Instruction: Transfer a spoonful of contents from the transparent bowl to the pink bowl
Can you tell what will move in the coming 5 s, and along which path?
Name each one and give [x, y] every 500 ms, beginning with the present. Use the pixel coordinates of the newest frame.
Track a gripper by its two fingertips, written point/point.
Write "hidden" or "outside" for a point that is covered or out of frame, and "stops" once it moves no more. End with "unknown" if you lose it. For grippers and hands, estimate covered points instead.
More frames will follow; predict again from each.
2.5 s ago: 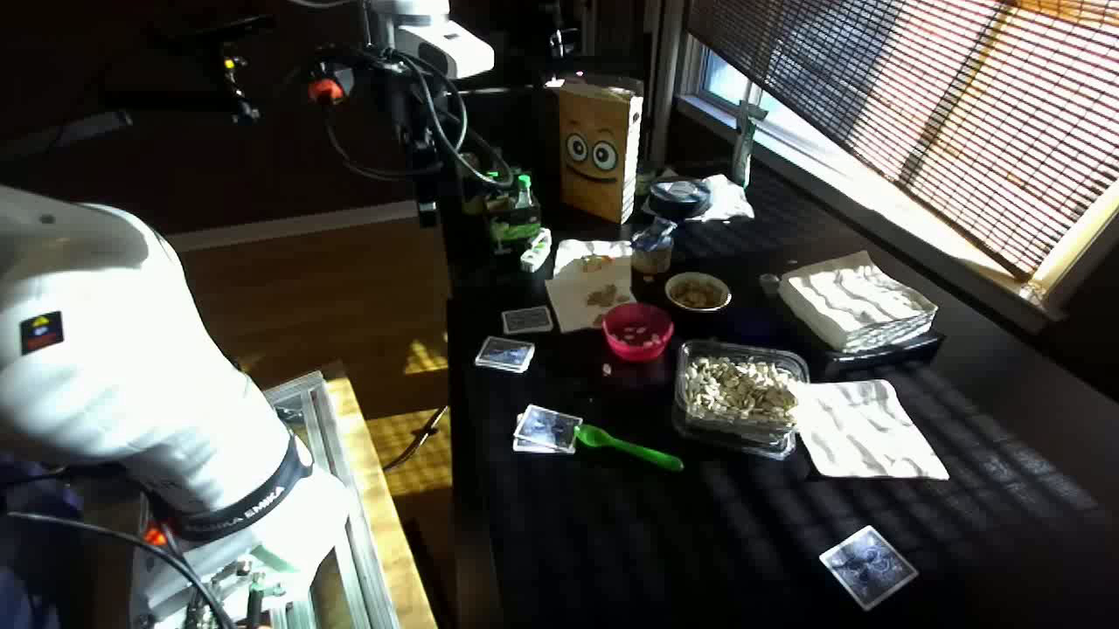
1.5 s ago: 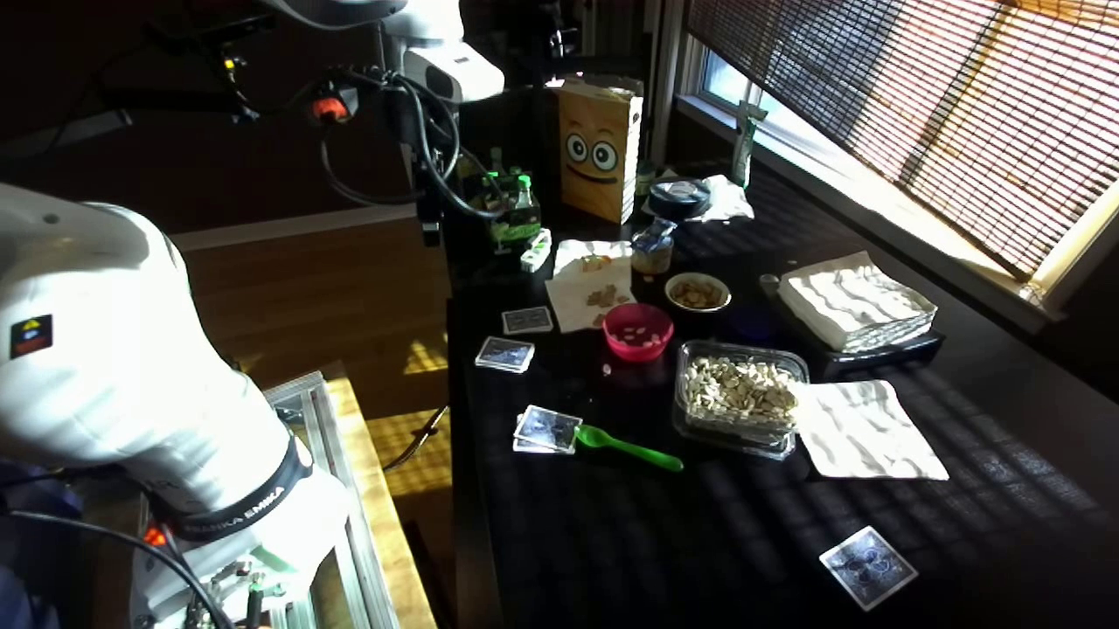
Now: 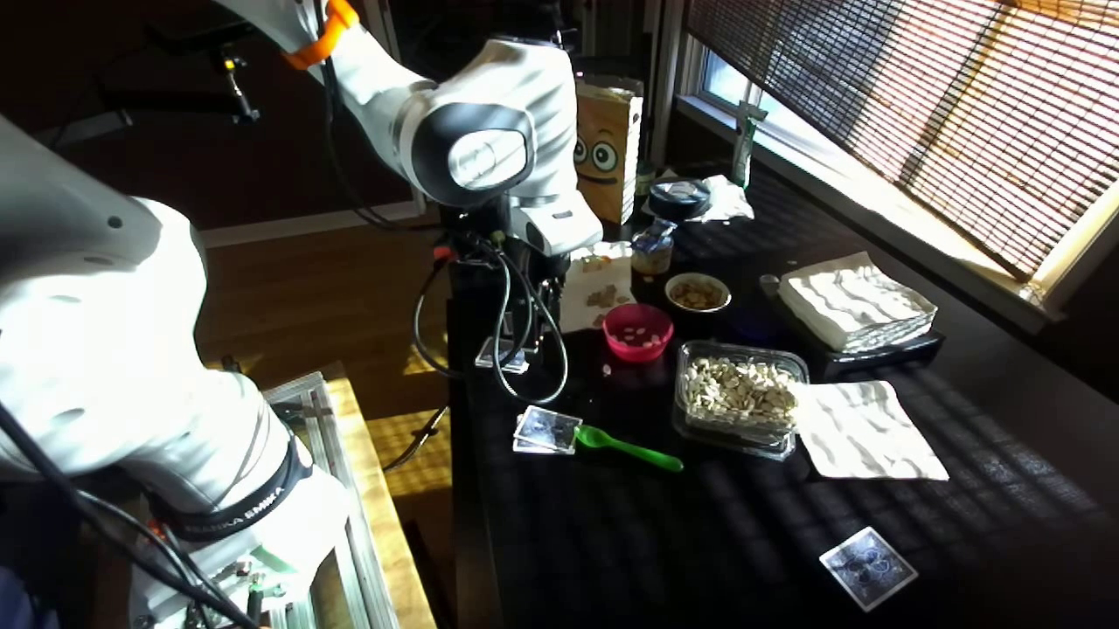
green plastic spoon: [626, 447] [626, 447] [626, 447] [626, 447] [626, 447] [626, 447] [626, 447] [628, 446] [622, 439] [598, 415] [592, 380]
gripper: [538, 360]/[555, 321] [546, 393]/[568, 353] [574, 429]/[597, 384] [589, 441]/[610, 394] [605, 452]/[625, 404] [620, 456]/[637, 408] [628, 464]/[643, 419] [637, 459]/[644, 437] [637, 452]/[641, 441] [602, 432]/[606, 421] [597, 388]/[604, 378]

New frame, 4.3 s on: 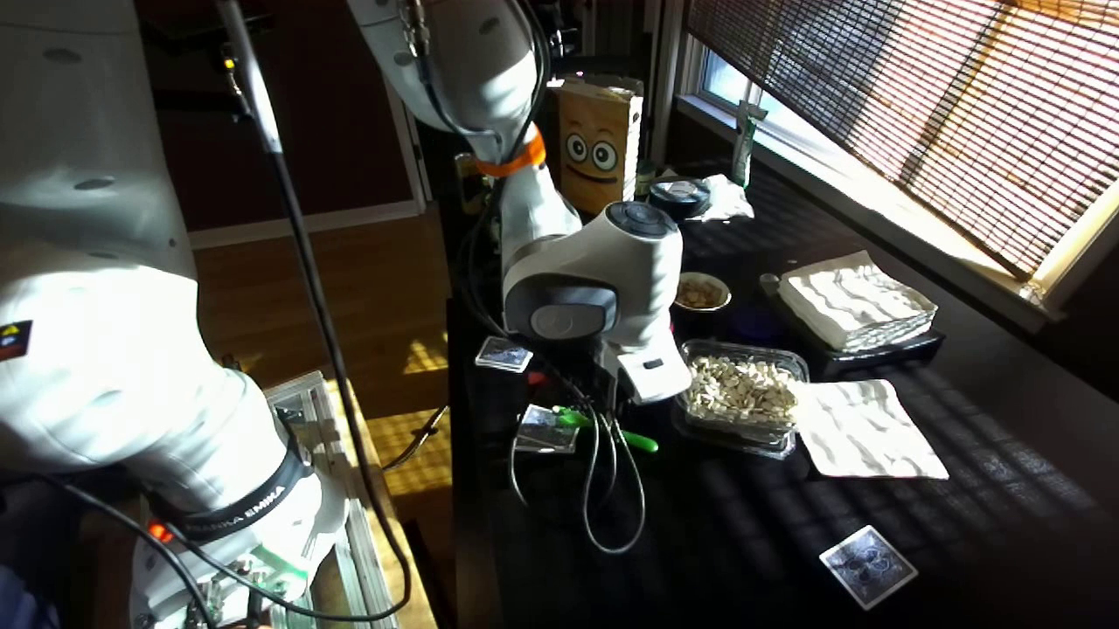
green plastic spoon: [605, 428] [585, 389] [611, 365] [640, 341] [671, 324] [716, 341] [753, 355] [764, 364] [776, 373] [782, 384] [774, 389]
gripper: [613, 442]/[617, 431] [592, 405]/[598, 395] [631, 351]/[639, 341] [668, 330]/[677, 320] [668, 330]/[677, 320] [718, 330]/[727, 318] [757, 370]/[764, 357] [774, 370]/[781, 357] [791, 380]/[796, 367] [793, 391]/[797, 379] [787, 394]/[790, 383]

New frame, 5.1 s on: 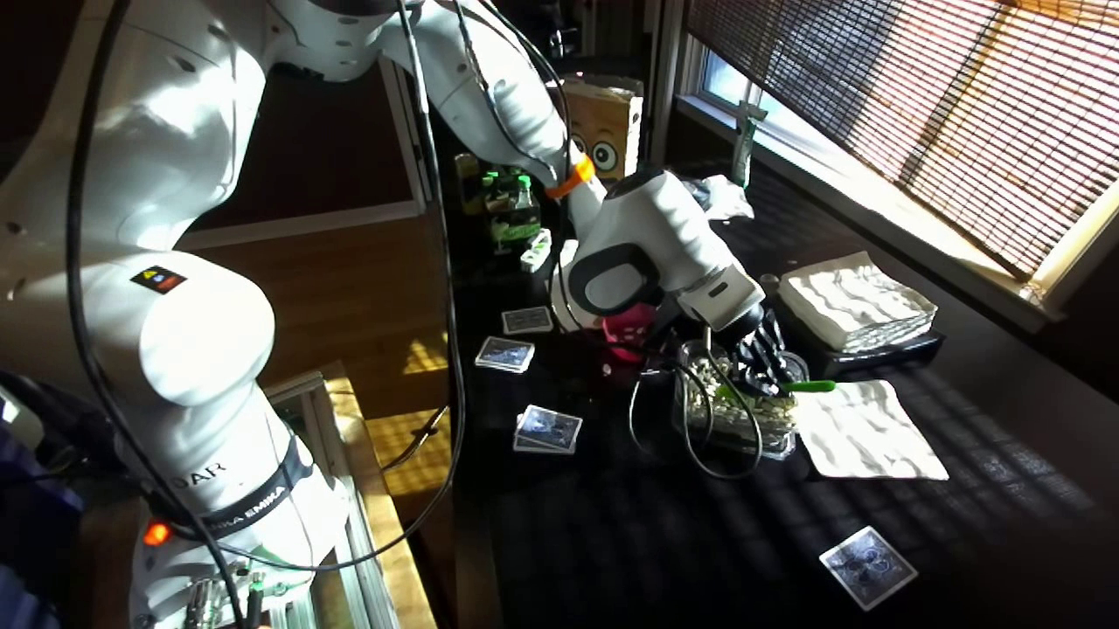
gripper: [784, 394]/[787, 383] [779, 393]/[782, 383] [768, 407]/[773, 397] [771, 411]/[777, 402] [767, 410]/[774, 401] [765, 409]/[773, 400] [764, 407]/[772, 399] [765, 408]/[774, 400] [760, 405]/[769, 398] stops

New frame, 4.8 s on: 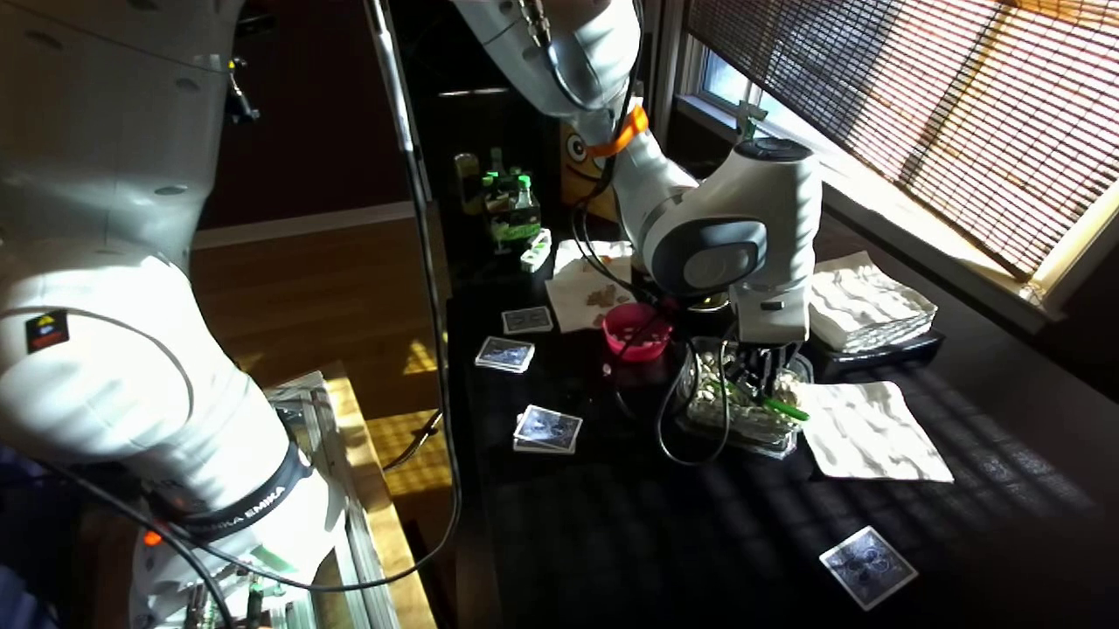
gripper: [758, 402]/[769, 394] [757, 398]/[767, 391] [741, 399]/[770, 378] [745, 394]/[758, 384] [743, 395]/[754, 386] [735, 401]/[761, 378] [734, 403]/[758, 381] [741, 401]/[752, 391] [747, 398]/[752, 393] [752, 398]/[757, 393] [764, 397]/[769, 392]

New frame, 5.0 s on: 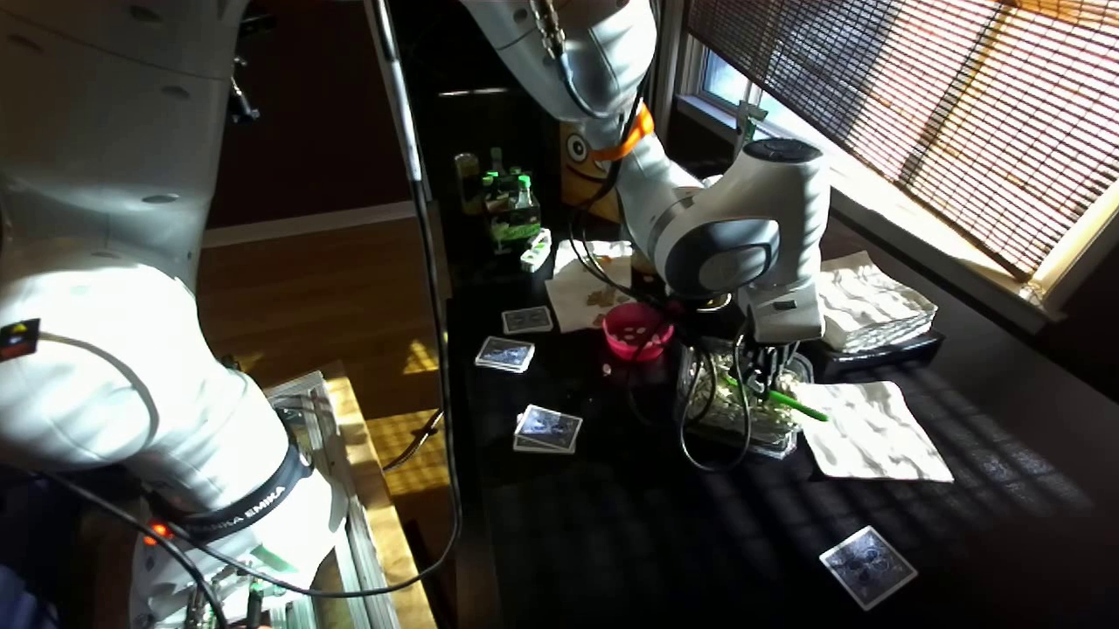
green plastic spoon: [776, 397] [791, 389] [798, 383] [780, 374] [744, 356] [709, 335] [699, 328] [675, 301] [675, 281] [681, 276] [685, 273]
gripper: [764, 397]/[769, 392] [777, 385]/[783, 380] [783, 385]/[788, 379] [769, 376]/[775, 370] [731, 359]/[736, 353] [701, 339]/[706, 332] [695, 334]/[700, 328] [673, 307]/[677, 301] [676, 285]/[679, 278] [680, 274]/[681, 267] [686, 279]/[686, 271]

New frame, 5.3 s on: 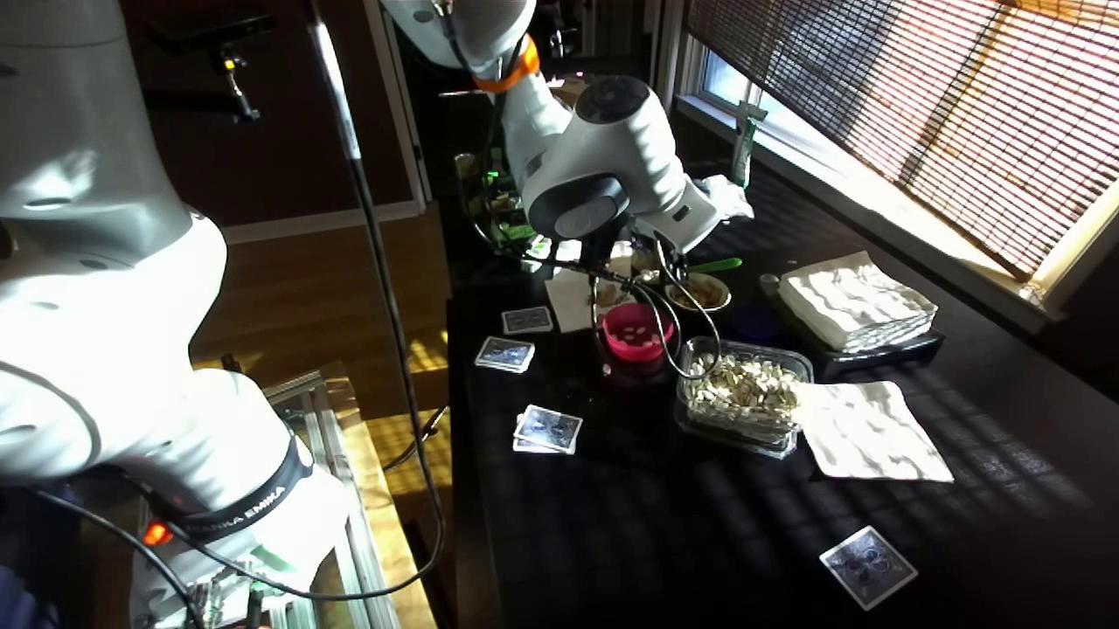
green plastic spoon: [685, 273] [687, 261] [698, 256] [699, 258] [697, 259] [696, 260] [691, 256] [685, 250] [678, 245] [678, 237] [684, 232]
gripper: [684, 277]/[684, 270] [686, 266]/[685, 259] [695, 259]/[693, 252] [699, 267]/[696, 259] [695, 262]/[691, 255] [692, 267]/[688, 260] [688, 269]/[684, 262] [681, 263]/[677, 257] [672, 255]/[667, 249] [675, 246]/[670, 240] [683, 240]/[677, 234]

